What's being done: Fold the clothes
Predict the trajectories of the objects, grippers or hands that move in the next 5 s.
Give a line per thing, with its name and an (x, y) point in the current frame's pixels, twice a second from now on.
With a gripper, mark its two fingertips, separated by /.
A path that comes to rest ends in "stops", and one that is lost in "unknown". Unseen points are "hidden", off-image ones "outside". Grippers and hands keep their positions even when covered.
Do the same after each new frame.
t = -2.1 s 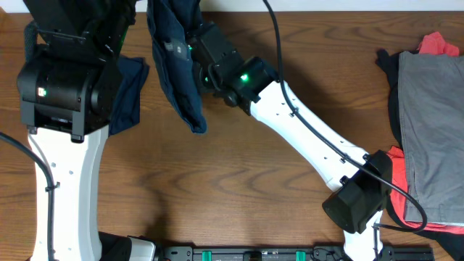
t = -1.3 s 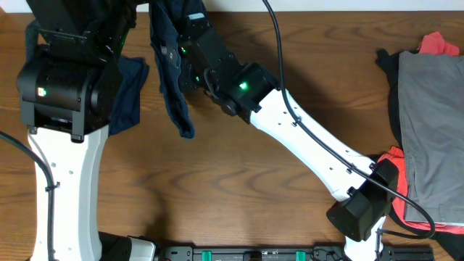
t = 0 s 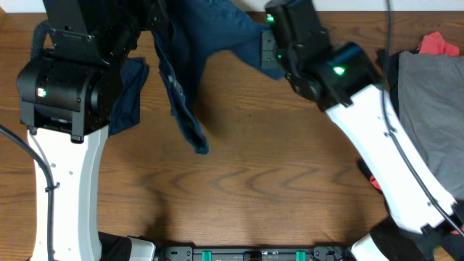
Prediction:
dark blue shorts: (207, 58) (222, 74) (239, 72) (257, 56) (254, 29) (253, 102) (250, 133) (244, 152) (243, 156) stops
robot's left gripper: outside (155, 31)/(156, 31) (152, 18)/(153, 18) outside (183, 2)/(184, 2) (204, 121)/(205, 121) (206, 174)/(207, 174) (183, 169)/(199, 172) (173, 127)/(190, 127) (172, 121)/(188, 119) (181, 126)/(195, 124)
robot's right gripper: (281, 36)/(281, 36) (325, 39)/(325, 39) (349, 15)/(349, 15) outside (355, 2)/(355, 2) (342, 114)/(342, 114) (332, 126)/(335, 125) (350, 114)/(378, 109) (307, 99)/(330, 97) (291, 97)/(312, 96) (298, 102)/(298, 102)

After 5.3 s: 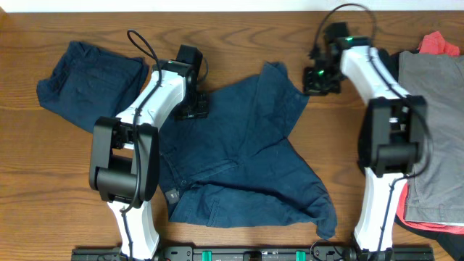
dark blue shorts: (243, 156) (243, 156) (243, 156) (258, 127) (276, 126) (293, 128) (304, 129) (304, 129) (294, 123) (267, 107) (267, 107)
robot's left gripper: (186, 118)/(200, 116) (186, 123)/(201, 121) (186, 122)/(201, 120) (194, 95)/(203, 93) (192, 82)/(203, 79) (198, 112)/(214, 110) (211, 123)/(232, 121) (220, 141)/(245, 144) (227, 135)/(227, 135) (166, 104)/(195, 95) (189, 125)/(220, 121)
robot's right gripper: (310, 92)/(310, 92) (307, 98)/(320, 100) (300, 102)/(301, 102) (326, 71)/(326, 71) (366, 98)/(366, 98) (388, 119)/(389, 119) (382, 104)/(406, 113) (383, 108)/(411, 118) (381, 109)/(408, 119) (339, 111)/(365, 115) (298, 146)/(319, 148)

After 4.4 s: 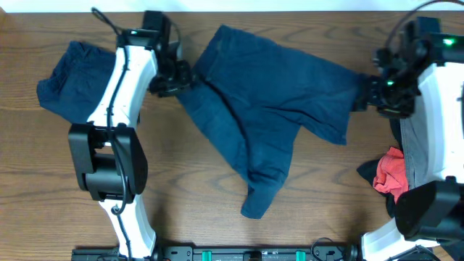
dark blue shorts: (267, 107) (267, 107) (267, 107) (278, 108) (283, 110) (285, 111) (289, 111) (295, 112) (311, 128) (315, 132) (315, 132)
robot's left gripper: (173, 96)/(193, 91) (181, 128)/(213, 122) (205, 121)/(236, 120) (208, 121)/(237, 121) (211, 128)/(238, 128) (211, 128)/(239, 129) (211, 128)/(239, 129) (211, 130)/(238, 130) (211, 130)/(238, 131) (206, 121)/(235, 120) (192, 109)/(221, 103)
robot's right gripper: (348, 109)/(373, 113) (302, 141)/(324, 143) (279, 161)/(296, 162) (291, 167)/(291, 167) (298, 112)/(314, 111) (328, 155)/(346, 157) (305, 164)/(317, 168) (327, 160)/(327, 160) (360, 173)/(374, 177) (341, 155)/(359, 159) (314, 146)/(321, 146)

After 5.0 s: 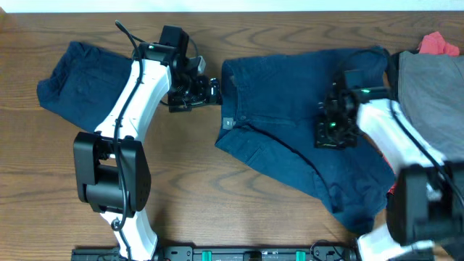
dark blue shorts: (315, 132) (310, 137) stops
robot's left gripper: (192, 109)/(221, 103) (175, 116)/(204, 107) (179, 118)/(207, 109) (220, 110)/(248, 112) (226, 114)/(253, 115) (234, 120)/(259, 120) (229, 113)/(252, 111) (238, 113)/(261, 114) (237, 115)/(262, 115) (243, 118)/(268, 117) (247, 120)/(267, 118)
robot's right gripper: (314, 146)/(321, 146) (268, 180)/(274, 178) (290, 166)/(295, 165) (338, 150)/(346, 152) (340, 153)/(348, 155) stops

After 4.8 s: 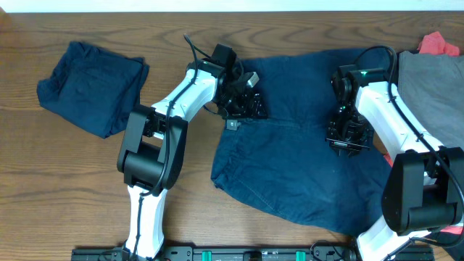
dark blue shorts: (309, 140) (310, 140) (301, 138) (257, 132) (247, 132) (239, 130) (239, 130) (239, 130) (239, 130) (239, 130) (228, 129)
robot's left gripper: (248, 118)/(267, 117) (246, 123)/(265, 122) (249, 115)/(249, 115) (202, 99)/(203, 99) (174, 105)/(174, 105) (172, 105)/(173, 105) (172, 106)/(173, 105) (172, 106)/(173, 105) (172, 106)/(173, 106) (172, 106)/(173, 106) (151, 104)/(152, 104)
robot's right gripper: (341, 154)/(348, 156) (341, 154)/(348, 156) (341, 155)/(348, 156) (341, 154)/(348, 156) (332, 161)/(335, 161) (320, 158)/(322, 159) (331, 162)/(332, 162) (328, 149)/(330, 150) (329, 149)/(331, 149) (329, 145)/(330, 145) (332, 146)/(333, 146)

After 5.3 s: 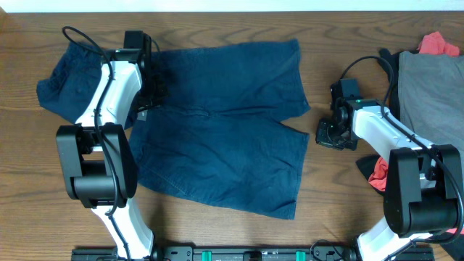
dark blue shorts: (220, 128) (220, 128) (220, 128) (220, 128) (219, 128) (218, 128) (212, 130) (206, 133) (202, 134) stops
folded navy garment: (93, 88) (93, 88) (93, 88) (93, 88) (93, 88) (92, 88) (88, 87) (82, 86) stops
robot's left gripper: (154, 104)/(155, 104) (155, 105)/(156, 105) (155, 105)/(156, 105) (155, 105)/(156, 105) (155, 105)/(156, 105) (154, 106)/(155, 106) (129, 109)/(129, 109) (136, 110)/(140, 108) (94, 121)/(123, 106) (103, 144)/(135, 127) (110, 160)/(141, 144)
robot's right gripper: (326, 142)/(327, 143) (314, 142)/(315, 142) (311, 144)/(313, 145) (309, 143)/(311, 143) (307, 139)/(309, 140) (301, 139)/(303, 139) (304, 140)/(306, 140) (309, 143)/(309, 143) (292, 138)/(303, 137) (267, 169)/(282, 165) (270, 161)/(283, 159)

